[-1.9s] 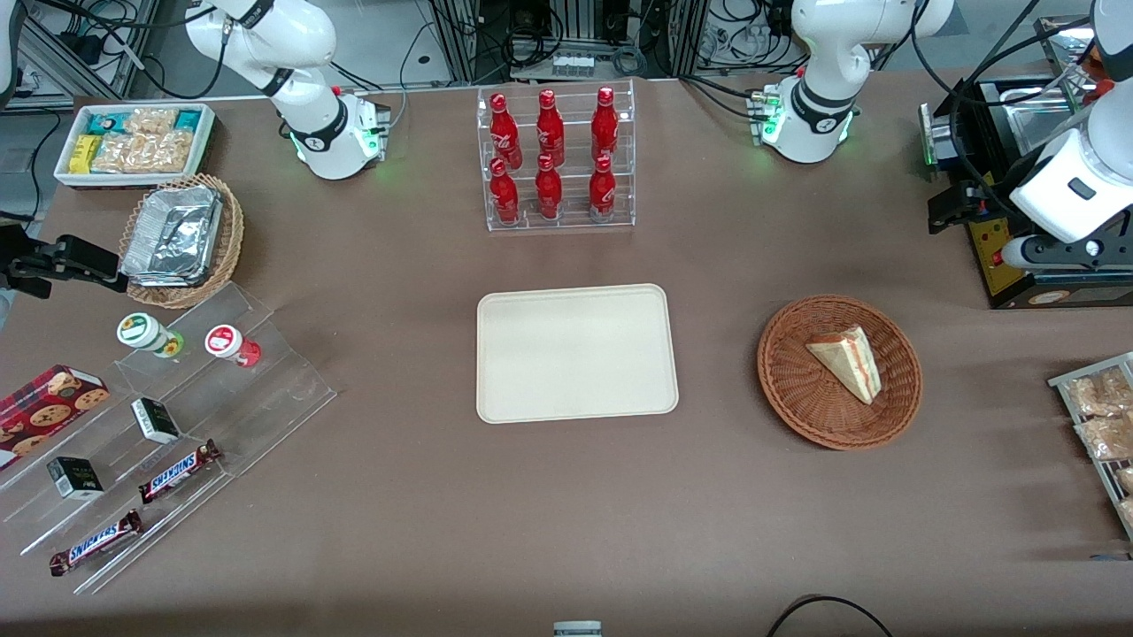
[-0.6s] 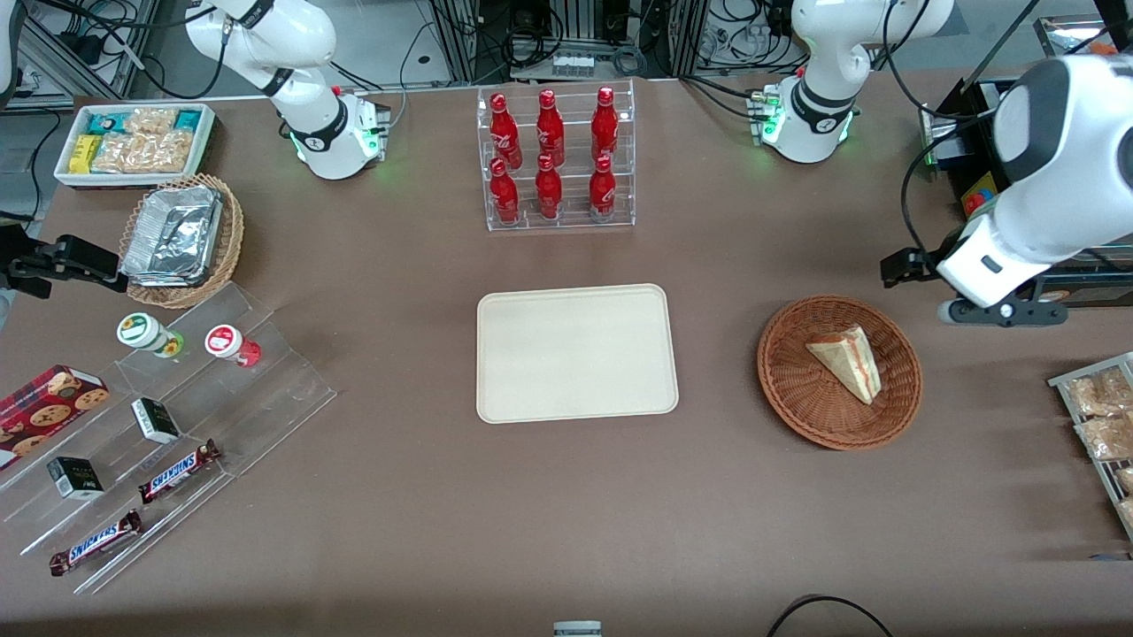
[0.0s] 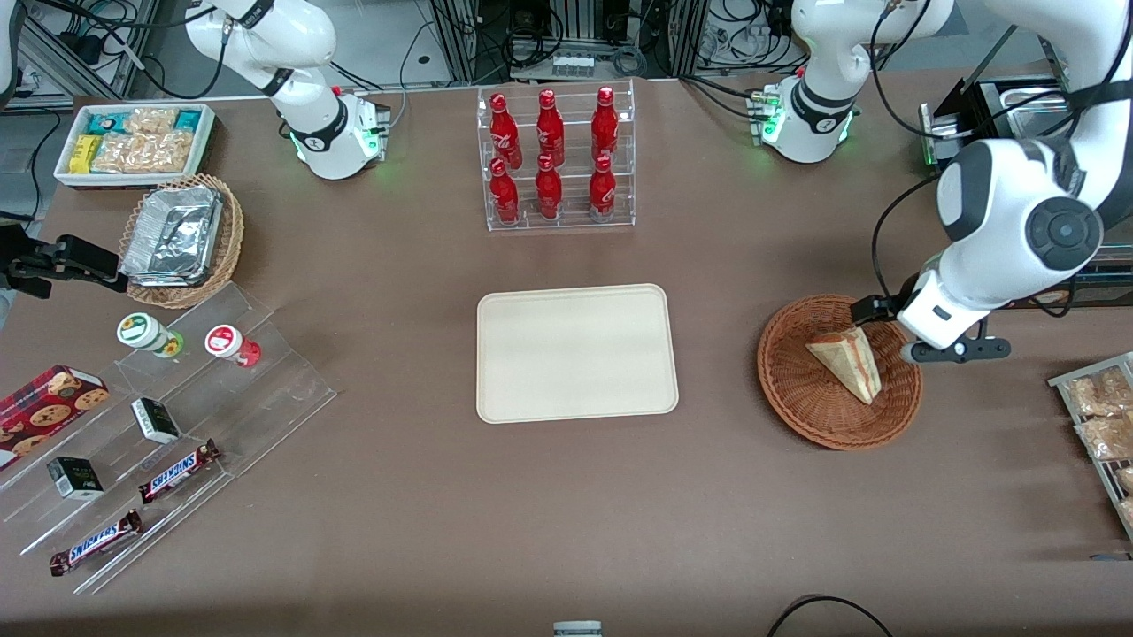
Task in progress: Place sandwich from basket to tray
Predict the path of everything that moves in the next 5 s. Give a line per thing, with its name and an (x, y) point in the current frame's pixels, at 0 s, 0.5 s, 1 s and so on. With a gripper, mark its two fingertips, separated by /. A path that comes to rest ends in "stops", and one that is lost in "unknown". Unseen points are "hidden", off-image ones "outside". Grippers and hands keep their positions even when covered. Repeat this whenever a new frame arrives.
triangular sandwich: (850, 361) (850, 361) (850, 361) (850, 361) (850, 361) (850, 361) (851, 354) (805, 354) (698, 357) (615, 357) (588, 357)
gripper: (859, 322)/(914, 318) (851, 345)/(899, 327) (841, 359)/(880, 330) (831, 357)/(868, 329) (829, 360)/(865, 333) (832, 357)/(853, 341) (842, 342)/(853, 335) (798, 335)/(806, 332) (688, 328)/(696, 327) (610, 332)/(618, 331) (578, 334)/(586, 333)

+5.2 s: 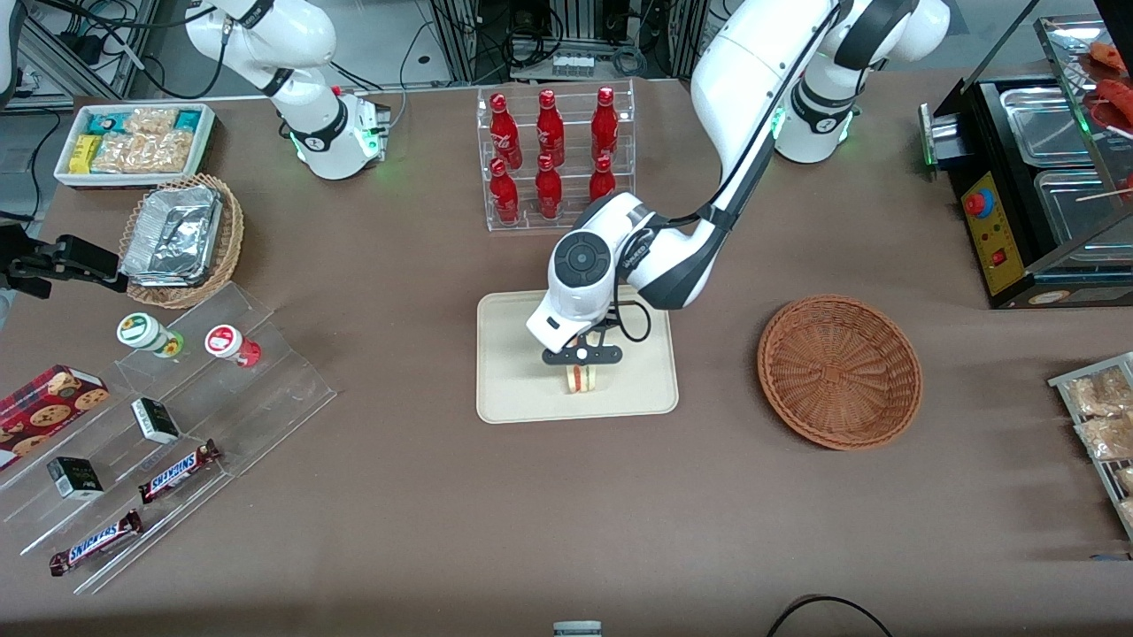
gripper: (576, 333)/(583, 332) (569, 330)/(577, 330) (569, 331)/(577, 331) (566, 332)/(581, 331) (549, 333)/(594, 331) (547, 322)/(595, 320) (555, 301)/(609, 299) (615, 311)/(671, 317) (648, 306)/(708, 314) (683, 311)/(747, 314) (750, 328)/(816, 327)

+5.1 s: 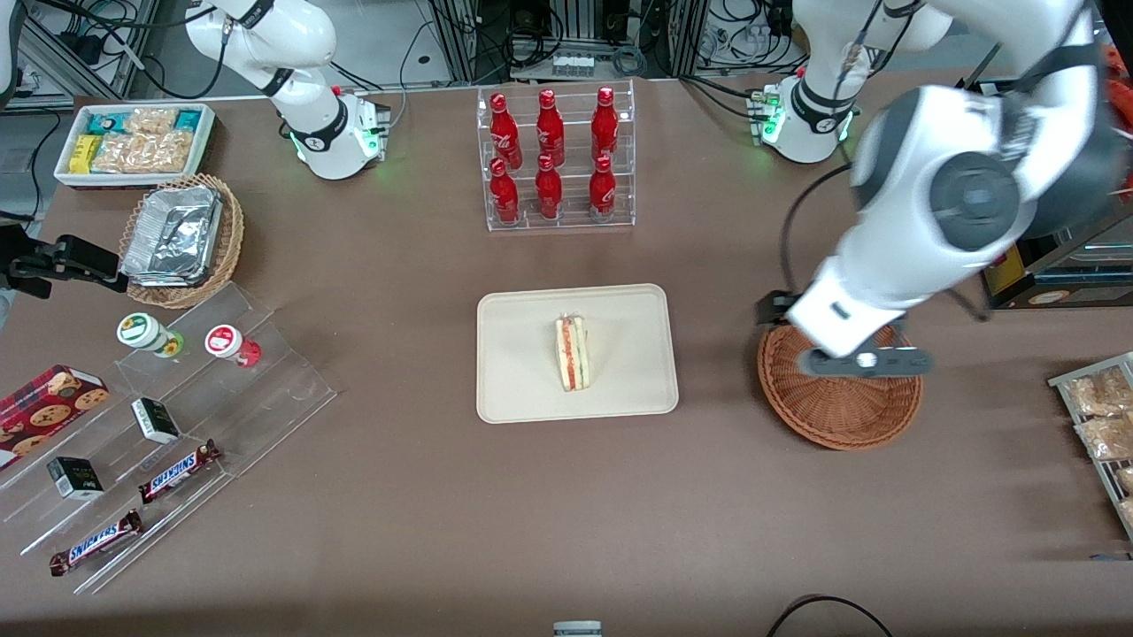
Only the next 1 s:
gripper: (771, 325)/(837, 325) (870, 295)/(938, 298) (918, 243)/(987, 246)

